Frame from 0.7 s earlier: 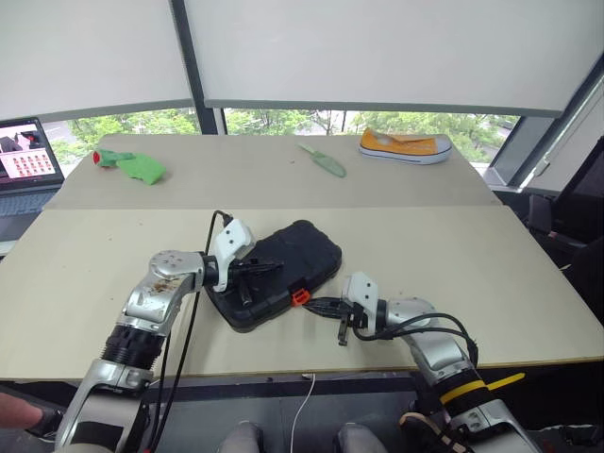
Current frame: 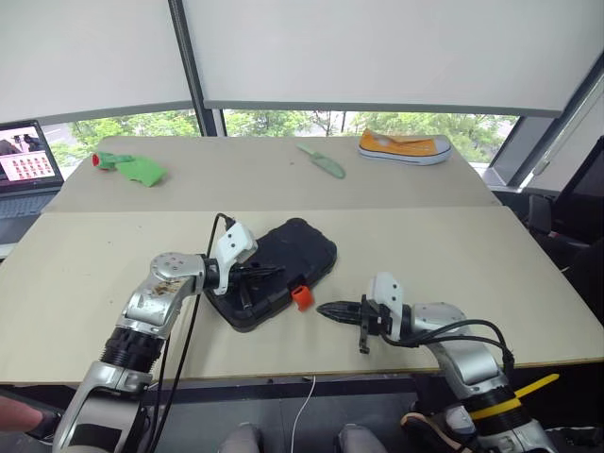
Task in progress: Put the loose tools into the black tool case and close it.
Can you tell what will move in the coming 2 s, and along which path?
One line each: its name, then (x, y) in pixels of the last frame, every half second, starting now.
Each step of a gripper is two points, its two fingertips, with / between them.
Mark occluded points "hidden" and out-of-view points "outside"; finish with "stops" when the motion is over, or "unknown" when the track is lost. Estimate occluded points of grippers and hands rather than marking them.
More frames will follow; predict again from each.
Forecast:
left gripper: (285, 268)/(285, 270) (283, 268)/(283, 270) (283, 268)/(283, 270) (280, 267)/(280, 269) (255, 263)/(261, 277)
right gripper: (316, 310)/(316, 308) (306, 309)/(307, 306) (296, 301)/(297, 299) (301, 294)/(303, 291) (330, 297)/(336, 284)

